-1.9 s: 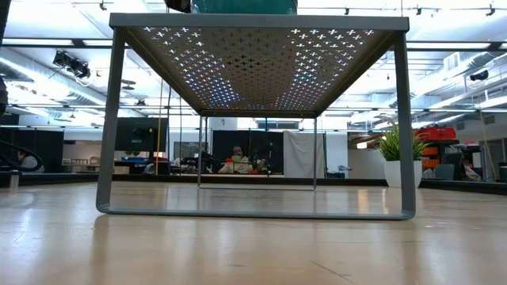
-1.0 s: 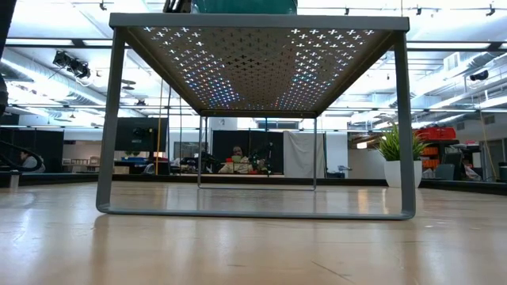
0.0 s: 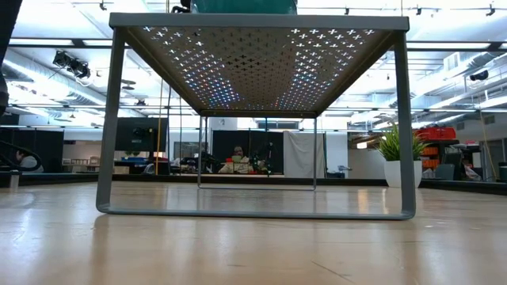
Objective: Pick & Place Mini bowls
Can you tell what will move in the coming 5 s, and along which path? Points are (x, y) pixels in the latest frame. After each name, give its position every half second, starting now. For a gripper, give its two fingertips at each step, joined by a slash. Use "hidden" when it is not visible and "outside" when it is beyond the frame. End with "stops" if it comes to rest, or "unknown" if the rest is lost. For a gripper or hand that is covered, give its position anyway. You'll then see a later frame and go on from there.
robot's left gripper: (226, 12)/(227, 11) (226, 13)/(228, 8) (226, 18)/(233, 2) (222, 14)/outside (216, 19)/outside (221, 10)/outside outside outside outside stops

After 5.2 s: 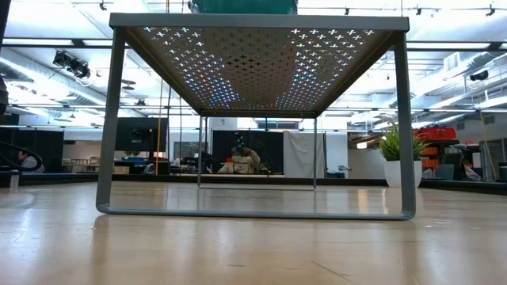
robot's left gripper: outside outside outside outside outside outside outside outside (236, 4)/(236, 4) (235, 7)/(235, 7) outside

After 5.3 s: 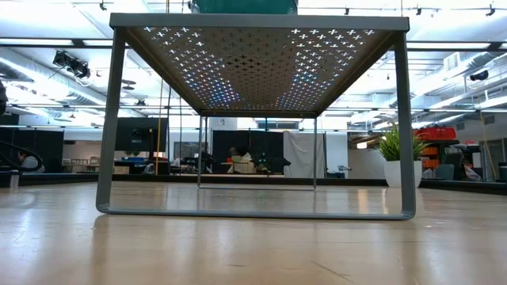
robot's left gripper: outside outside outside (161, 18)/(161, 18) (151, 47)/(150, 47) (141, 50)/(141, 50) (127, 33)/(127, 33) (123, 26)/(123, 26) (122, 34)/(122, 34) (123, 53)/(123, 53) (120, 69)/(120, 69)

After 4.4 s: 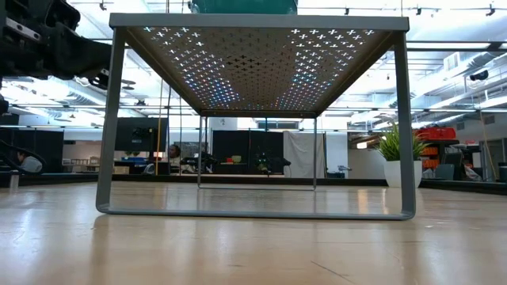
robot's left gripper: (121, 45)/(121, 45) (121, 68)/(121, 68) (125, 74)/(122, 73) (126, 67)/(122, 65) (126, 66)/(123, 64) (125, 59)/(122, 57) (125, 54)/(122, 52) stops

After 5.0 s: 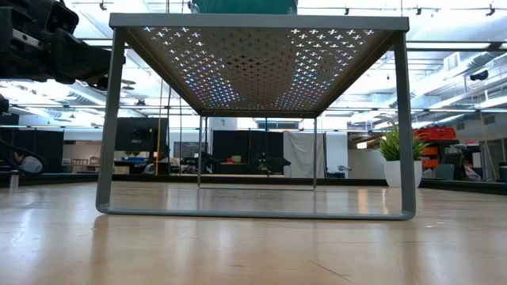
robot's right gripper: outside outside outside outside (422, 5)/(419, 8) (415, 33)/(412, 36) (413, 53)/(410, 55) (410, 57)/(408, 58) stops

